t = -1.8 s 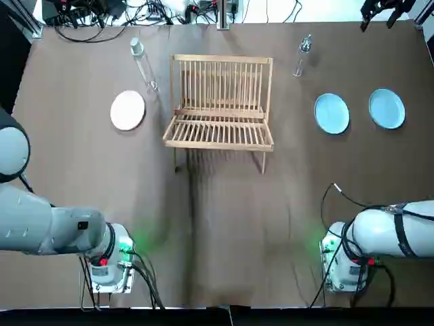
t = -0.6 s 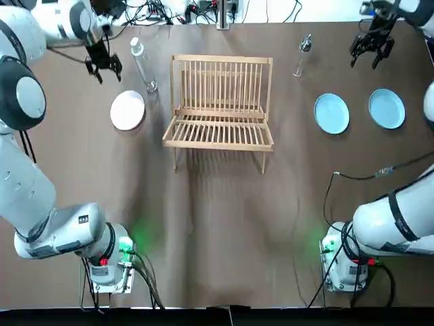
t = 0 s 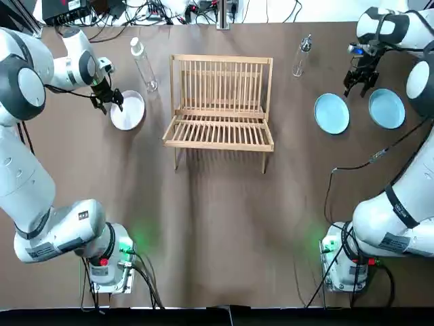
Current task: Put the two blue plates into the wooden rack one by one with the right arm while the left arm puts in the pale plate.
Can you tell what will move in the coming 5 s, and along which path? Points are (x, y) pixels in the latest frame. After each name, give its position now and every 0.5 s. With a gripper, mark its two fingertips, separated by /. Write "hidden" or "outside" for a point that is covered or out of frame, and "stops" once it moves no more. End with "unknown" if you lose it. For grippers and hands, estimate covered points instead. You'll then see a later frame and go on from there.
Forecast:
pale pink plate: (128, 110) (129, 110) (130, 110) (128, 107) (139, 94) (156, 100) (174, 115) (189, 124) (195, 122) stops
blue plate: (332, 113) (332, 113) (332, 113) (331, 113) (330, 109) (317, 105) (299, 102) (278, 105) (256, 120) (251, 127) (254, 126)
left gripper: (106, 114)/(122, 111) (111, 116)/(117, 113) (114, 116)/(116, 114) (108, 107)/(111, 106) (114, 92)/(117, 91) (131, 98)/(134, 96) (150, 110)/(153, 110) (158, 114)/(165, 113) (137, 93)/(155, 91) (102, 52)/(127, 54) (91, 28)/(115, 31)
right gripper: (346, 96)/(362, 96) (343, 105)/(353, 106) (342, 111)/(348, 111) (343, 113)/(346, 112) (345, 106)/(348, 105) (335, 104)/(338, 104) (320, 105)/(323, 105) (300, 111)/(302, 112) (275, 126)/(278, 128) (268, 132)/(271, 135) (267, 122)/(275, 128)

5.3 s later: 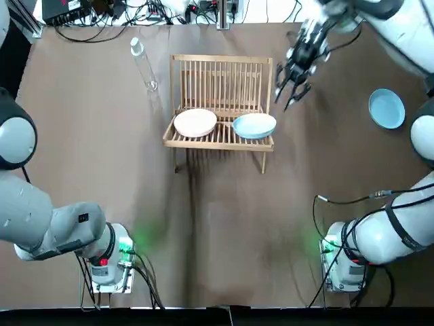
blue plate: (387, 109) (387, 109) (387, 109) (387, 109) (387, 109) (387, 109) (380, 108) (366, 108) (368, 107) (359, 102) (320, 103)
left gripper: (89, 22)/(113, 24) (88, 22)/(113, 24) (82, 24)/(108, 26) (76, 27)/(103, 27) stops
right gripper: (275, 103)/(284, 111) (317, 83)/(326, 87) (355, 87)/(364, 89) (391, 94)/(400, 93) (394, 107)/(402, 107) (396, 111)/(402, 110) (394, 109)/(396, 108) (381, 107)/(384, 105) (385, 103)/(387, 102) (379, 98)/(382, 97) (344, 100)/(346, 102)

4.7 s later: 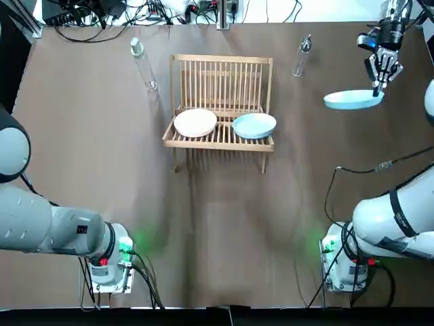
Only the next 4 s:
blue plate: (353, 99) (304, 105) (270, 112) (260, 116) (255, 119) stops
right gripper: (375, 96)/(378, 95) (329, 102)/(331, 105) (292, 113)/(294, 115) (281, 117)/(283, 120) (276, 120)/(278, 123) (274, 117)/(279, 121) (281, 105)/(287, 109) (309, 68)/(316, 72) (331, 45)/(340, 49)

